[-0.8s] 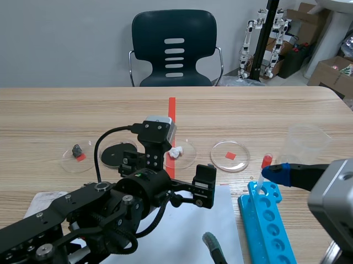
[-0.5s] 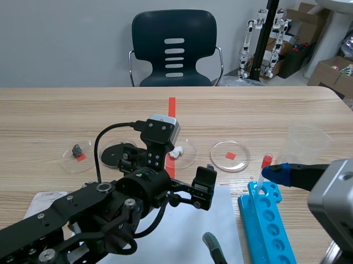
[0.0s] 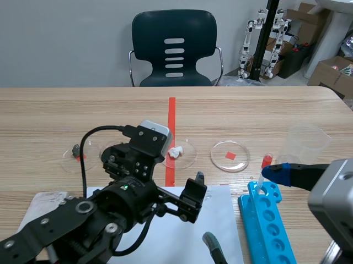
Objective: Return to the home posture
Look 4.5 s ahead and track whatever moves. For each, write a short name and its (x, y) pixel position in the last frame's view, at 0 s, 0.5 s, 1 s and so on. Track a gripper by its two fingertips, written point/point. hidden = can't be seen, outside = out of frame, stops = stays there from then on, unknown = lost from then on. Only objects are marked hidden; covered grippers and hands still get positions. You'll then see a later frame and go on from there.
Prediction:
robot's left gripper: (155, 157)/(199, 175) (115, 162)/(164, 193) (52, 167)/(111, 204) (19, 183)/(82, 224) (2, 174)/(69, 210) stops

